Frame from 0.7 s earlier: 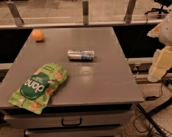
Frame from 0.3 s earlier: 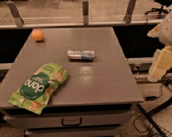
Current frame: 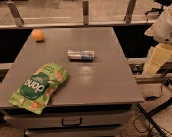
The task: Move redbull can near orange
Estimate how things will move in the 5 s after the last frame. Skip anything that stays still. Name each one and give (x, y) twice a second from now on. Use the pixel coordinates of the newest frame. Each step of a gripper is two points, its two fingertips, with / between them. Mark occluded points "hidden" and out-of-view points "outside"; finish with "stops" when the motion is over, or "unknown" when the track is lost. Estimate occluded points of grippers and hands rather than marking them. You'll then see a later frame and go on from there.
silver and blue Red Bull can: (81, 55) (81, 55) (81, 55) (81, 55) (81, 55) (81, 55) (81, 55) (81, 54) (81, 53) (75, 45) (66, 39)
robot gripper: (146, 76)/(145, 33) (130, 67)/(133, 32) (116, 63)/(119, 33) (104, 62)/(107, 36) (95, 62)/(98, 38) (91, 63)/(93, 40) (89, 64)/(90, 42) (89, 60)/(90, 45) (89, 56)/(89, 48) (83, 49)/(83, 41) (74, 43)/(74, 36)

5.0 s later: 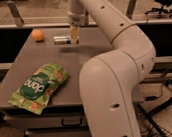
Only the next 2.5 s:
silver and blue Red Bull can: (66, 39) (59, 37) (55, 37) (52, 39) (51, 40) (49, 40)
robot gripper: (74, 43)/(74, 36) (66, 41)/(67, 34) (62, 41)/(63, 34) (59, 43)/(60, 36) (57, 44)/(58, 36) (56, 44)/(57, 37)

